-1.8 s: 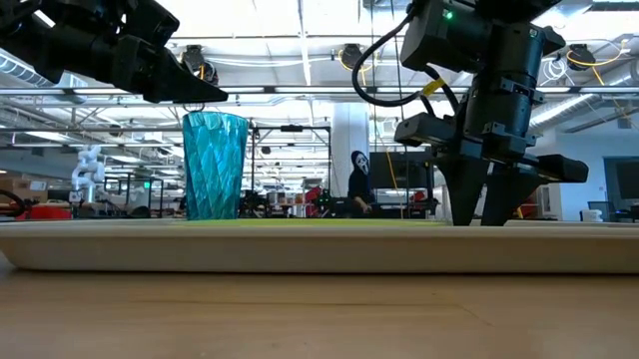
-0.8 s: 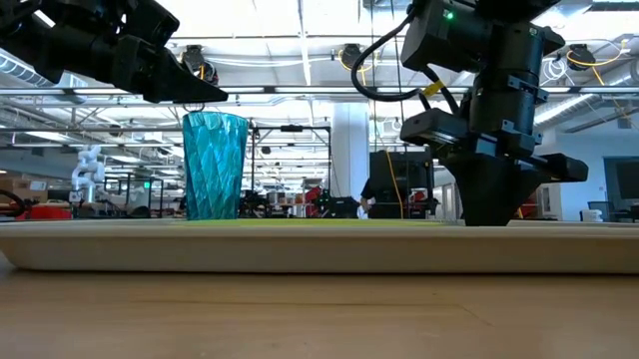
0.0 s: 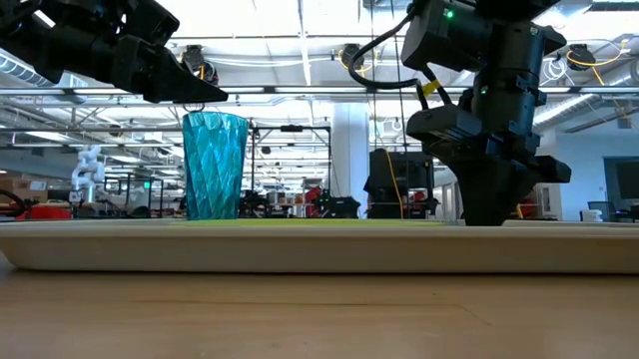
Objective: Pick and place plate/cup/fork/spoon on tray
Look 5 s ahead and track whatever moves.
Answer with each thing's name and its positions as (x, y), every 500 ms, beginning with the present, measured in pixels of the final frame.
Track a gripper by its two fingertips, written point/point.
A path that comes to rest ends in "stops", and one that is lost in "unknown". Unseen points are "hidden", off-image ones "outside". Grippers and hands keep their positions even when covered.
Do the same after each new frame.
robot's right gripper: (480, 232)/(485, 233) (484, 233)/(487, 233) (482, 228)/(485, 229) (485, 169)/(489, 171) (403, 137)/(407, 139) (444, 189)/(467, 192) (438, 200)/(463, 201) (433, 215)/(458, 218) (429, 214)/(454, 218) (434, 179)/(457, 184) (559, 161)/(599, 171)

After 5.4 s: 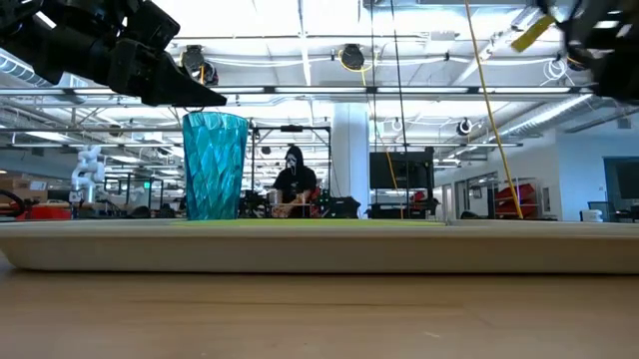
robot's left gripper: (227, 101)/(222, 100) (227, 100)/(222, 99) (227, 102)/(221, 100) (225, 106)/(220, 104) (225, 106)/(220, 104) (225, 106)/(220, 104) (230, 91)/(225, 87) (217, 67)/(208, 62) stops
robot's right gripper: outside outside outside outside outside outside outside outside outside (523, 183)/(523, 183) (512, 208)/(512, 208)

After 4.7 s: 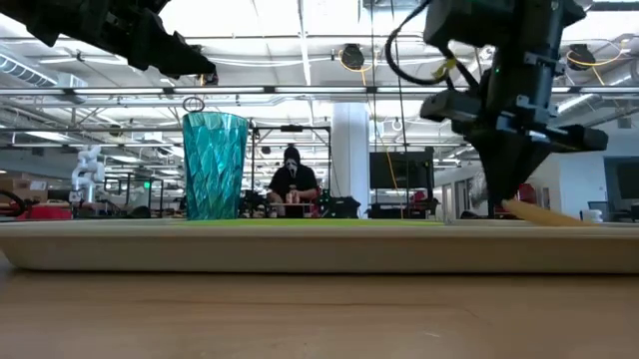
spoon with wooden handle: (525, 209) hidden hidden hidden hidden hidden hidden (465, 156) (425, 56) (433, 4) (375, 20)
robot's left gripper: (215, 69)/(206, 63) (215, 69)/(206, 63) (215, 69)/(206, 64) (215, 69)/(206, 64) (215, 70)/(205, 65) (214, 70)/(205, 65) (215, 70)/(205, 65) (214, 71)/(205, 65) (214, 73)/(205, 68) outside outside
robot's right gripper: (502, 201)/(502, 201) (512, 208)/(512, 208) (509, 208)/(515, 209) (508, 208)/(527, 209) (504, 211)/(523, 213) (514, 230)/(530, 232) (507, 227)/(507, 227) (430, 140)/(430, 141) outside outside outside

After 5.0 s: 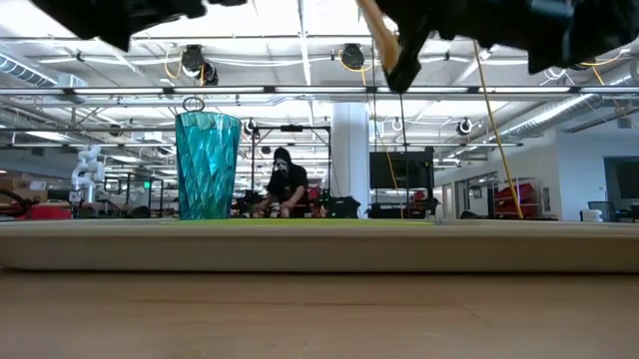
spoon with wooden handle: (375, 20) (364, 20) (353, 18) (347, 13) (347, 12) (347, 15) (335, 10) (331, 10) (329, 9) (326, 37) (312, 132)
robot's left gripper: outside outside outside outside outside outside (351, 7)/(345, 28) outside/(348, 18) (348, 11)/(347, 13) (338, 63)/(338, 63) (301, 114)/(301, 115)
robot's right gripper: outside outside/(343, 1) (343, 10)/(343, 11) (343, 15)/(343, 15) (343, 15)/(343, 15) (343, 17)/(343, 18) (345, 11)/(344, 12) (345, 17)/(345, 18) (346, 21)/(346, 22) (352, 64)/(348, 76) (356, 62)/(347, 101)

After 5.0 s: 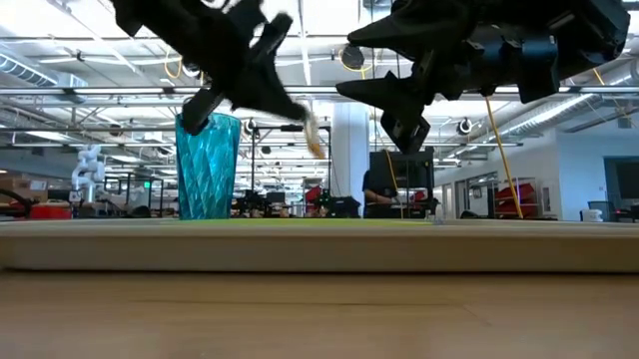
spoon with wooden handle: (312, 132) (316, 92) (298, 120) (319, 120) (339, 123) (350, 134) (360, 145) (445, 135) (490, 124) (515, 139) (524, 129)
robot's left gripper: (301, 114)/(301, 115) (271, 93)/(271, 93) (251, 129)/(251, 129) (264, 133)/(264, 133) (266, 124)/(266, 124) (270, 120)/(267, 122) (281, 119)/(278, 121) (292, 77)/(290, 78) (299, 6)/(298, 4) outside (225, 11)/(224, 9)
robot's right gripper: (356, 62)/(347, 101) (333, 105)/(336, 130) (336, 86)/(334, 114) (346, 111)/(347, 137) (358, 153)/(359, 156) (361, 158)/(362, 159) (387, 167)/(387, 167) (464, 144)/(464, 145) (502, 135)/(502, 135) (526, 144)/(527, 144) (540, 138)/(540, 138)

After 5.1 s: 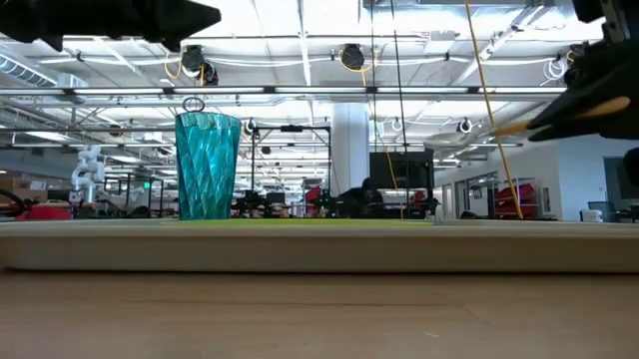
spoon with wooden handle: (525, 126) (536, 150) (546, 173) (555, 193) (557, 199) (549, 204) (555, 220) hidden hidden hidden hidden
robot's left gripper: (222, 15)/(220, 13) (199, 19)/(197, 17) (196, 23)/(195, 21) (196, 18)/(195, 17) stops
robot's right gripper: (534, 127)/(534, 128) (551, 145)/(551, 145) (555, 174)/(556, 175) (557, 188)/(565, 199) (541, 161)/(565, 195) (541, 171)/(572, 208) (550, 211)/(591, 242) (525, 190)/(563, 220) (528, 188)/(565, 218) (428, 111)/(439, 141) outside

